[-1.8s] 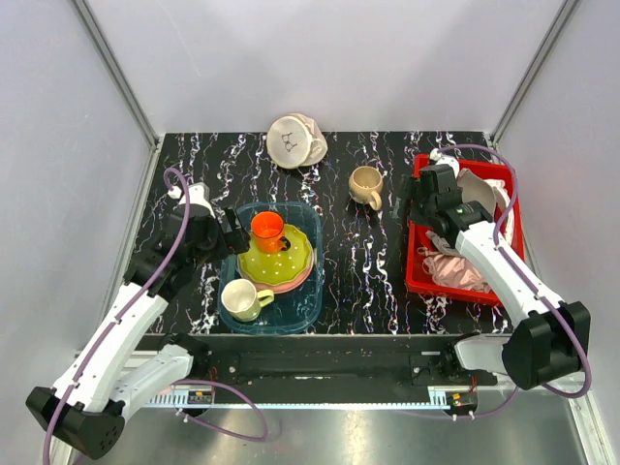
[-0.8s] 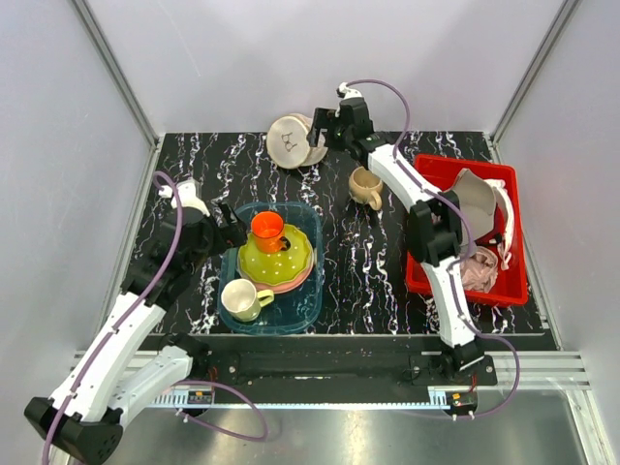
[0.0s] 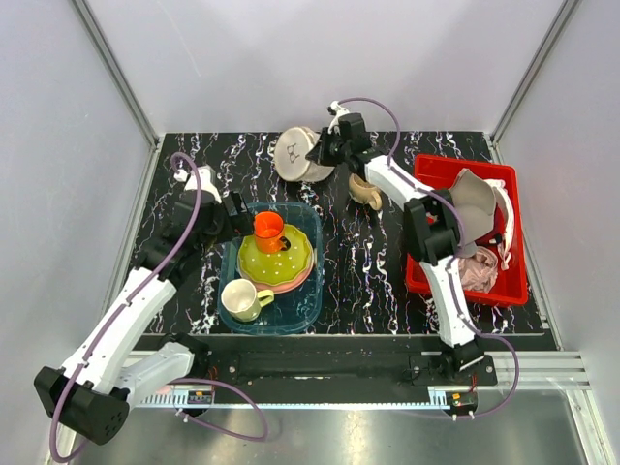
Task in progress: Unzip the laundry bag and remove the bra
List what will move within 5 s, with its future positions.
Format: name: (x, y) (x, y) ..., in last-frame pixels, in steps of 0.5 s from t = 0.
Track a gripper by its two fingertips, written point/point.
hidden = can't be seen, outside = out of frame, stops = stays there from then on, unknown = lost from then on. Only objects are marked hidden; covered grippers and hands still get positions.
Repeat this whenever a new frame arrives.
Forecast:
white mesh laundry bag: (304, 155) (306, 179) (309, 219) (321, 233) (328, 232) (304, 207) (285, 194) (278, 192) (289, 194) (298, 205) (300, 215)
robot's left gripper: (218, 224)/(252, 217) (224, 181)/(259, 190) (275, 178)/(296, 200) (297, 196)/(312, 211) (310, 208)/(310, 208) (294, 182)/(294, 182) (266, 175)/(266, 175) (259, 172)/(259, 172) (235, 191)/(255, 174) (230, 169)/(253, 163) (263, 204)/(272, 202)
robot's right gripper: (309, 158)/(309, 158) (318, 157)/(318, 157) (328, 198)/(328, 198) (329, 202)/(329, 202) (330, 198)/(330, 198) (344, 187)/(366, 186) (319, 203)/(335, 217) (300, 196)/(305, 204) (301, 191)/(301, 191) (314, 195)/(314, 195) (318, 210)/(318, 210)

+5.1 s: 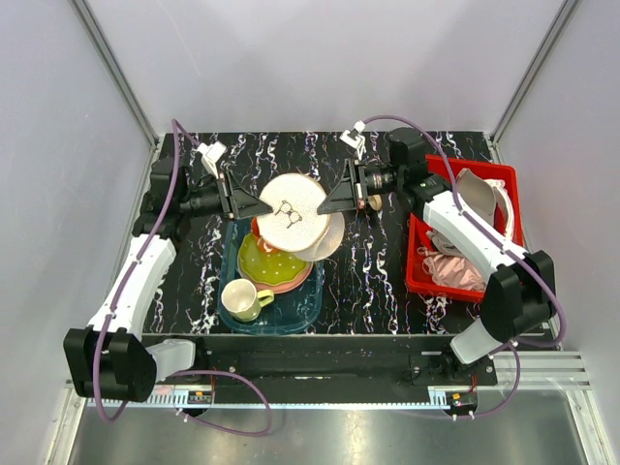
white mesh laundry bag: (300, 217) (267, 204) (264, 197) (260, 197) (255, 197) (255, 194) (256, 193) (256, 195) (259, 196) (260, 201) (263, 201)
robot's left gripper: (269, 208)/(272, 208) (255, 192)/(255, 192) (258, 180)/(258, 180) (255, 178)/(255, 178) (253, 181)/(253, 181) (254, 172)/(254, 172) (256, 177)/(256, 177) (256, 177)/(256, 177) (258, 179)/(258, 179) (257, 186)/(257, 186) (255, 184)/(255, 184)
robot's right gripper: (318, 211)/(318, 211) (326, 178)/(343, 183) (286, 227)/(305, 222) (266, 229)/(281, 225) (253, 217)/(268, 214) (251, 222)/(267, 216) (253, 221)/(268, 216) (267, 210)/(283, 205) (259, 219)/(277, 213) (304, 194)/(315, 208) (289, 195)/(289, 200)

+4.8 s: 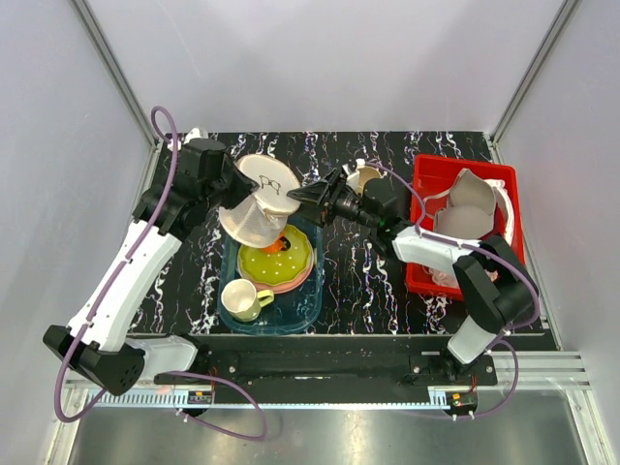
white mesh laundry bag: (260, 201) (271, 202) (283, 204) (279, 207) (272, 210) (265, 210) (264, 208) (262, 206) (274, 200) (290, 194) (331, 242)
robot's left gripper: (256, 185)/(256, 185) (247, 197)/(259, 187) (251, 211)/(265, 197) (265, 210)/(273, 196) (266, 208)/(266, 208) (258, 197)/(258, 197) (259, 199)/(259, 199) (259, 200)/(259, 200) (258, 200)/(258, 200) (276, 185)/(276, 185) (287, 186)/(308, 173)
robot's right gripper: (289, 194)/(291, 206) (296, 179)/(296, 179) (303, 185)/(303, 185) (302, 185)/(302, 185) (316, 183)/(321, 192) (294, 225)/(308, 223) (278, 232)/(294, 229) (276, 230)/(288, 227) (289, 222)/(289, 222) (317, 220)/(317, 220) (321, 232)/(321, 232)

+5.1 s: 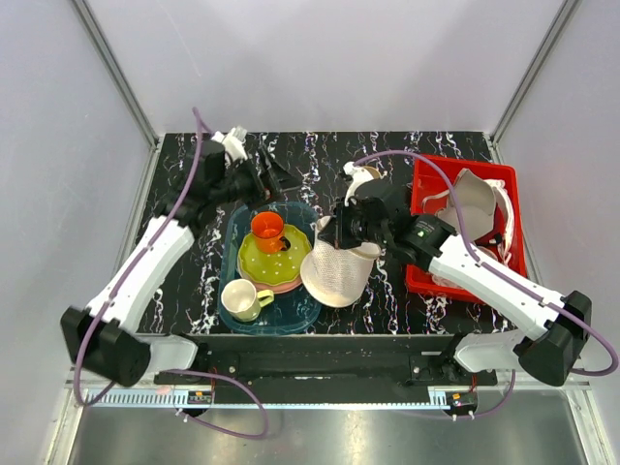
white mesh laundry bag: (340, 264) (341, 244) (338, 242) (334, 224) (328, 216) (337, 221) (359, 260) (360, 264) (358, 256) (359, 248) (362, 244)
robot's left gripper: (282, 195)/(302, 183) (296, 215)/(313, 201) (315, 221)/(326, 207) (325, 208)/(325, 208) (313, 195)/(313, 195) (318, 186)/(336, 174) (313, 210)/(330, 201) (331, 230)/(348, 220) (350, 237)/(350, 237) (352, 216)/(352, 216) (347, 215)/(368, 207)
robot's right gripper: (321, 235)/(321, 235) (322, 234)/(322, 234) (321, 236)/(321, 236) (351, 232)/(351, 232) (360, 239)/(360, 239) (343, 235)/(343, 235) (340, 243)/(340, 243) (346, 252)/(346, 252) (347, 256)/(347, 256) (363, 277)/(363, 277) (366, 283)/(366, 283)

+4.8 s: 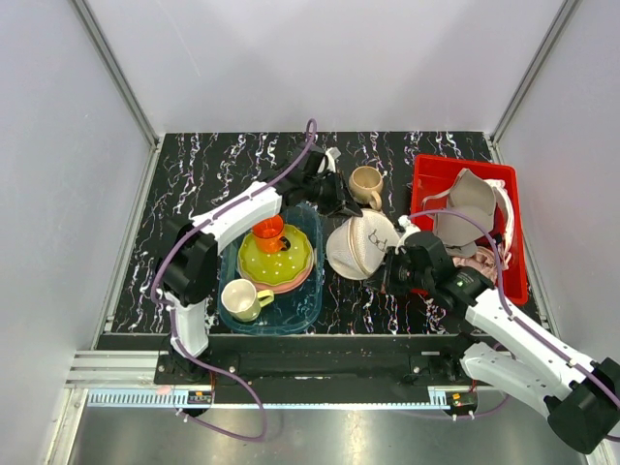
robot's left gripper: (358, 215)/(361, 213) (325, 227)/(347, 219) (341, 258)/(358, 249) (357, 236)/(357, 236) (349, 220)/(363, 214) (339, 242)/(356, 235) (357, 247)/(357, 247) (348, 211)/(348, 211) (346, 215)/(346, 215) (353, 210)/(353, 210) (384, 214)/(384, 215)
robot's right gripper: (367, 283)/(367, 283) (359, 276)/(359, 276) (357, 275)/(357, 275) (367, 281)/(367, 281) (355, 275)/(355, 275) (354, 273)/(354, 273) (359, 270)/(359, 270) (376, 271)/(376, 271) (376, 274)/(376, 274) (374, 271)/(396, 274) (420, 236)/(448, 245)

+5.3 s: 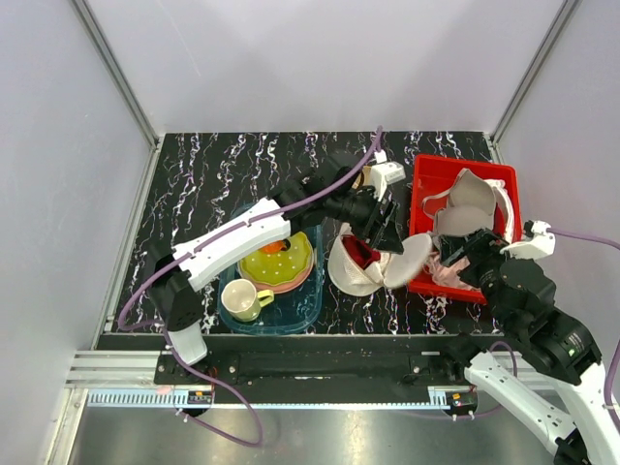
dark red bra: (360, 252) (361, 252) (361, 253) (361, 254) (363, 253) (364, 249) (365, 242) (383, 224) (426, 198) (450, 179) (469, 238)
robot's left gripper: (390, 237)/(403, 249) (342, 220)/(360, 228) (346, 243)/(347, 243) (346, 247)/(346, 247) (346, 249)/(346, 249) (345, 249)/(345, 249) (343, 252)/(343, 252) (342, 252)/(342, 252) (343, 254)/(343, 254) (342, 254)/(342, 254) (346, 259)/(346, 259)
robot's right gripper: (441, 236)/(468, 249) (401, 239)/(430, 249) (357, 248)/(384, 254) (354, 244)/(374, 247) (367, 251)/(367, 251) (373, 242)/(373, 242) (376, 223)/(376, 223) (400, 191)/(400, 191) (452, 139)/(452, 139) (500, 106)/(500, 106) (500, 174)/(515, 184)

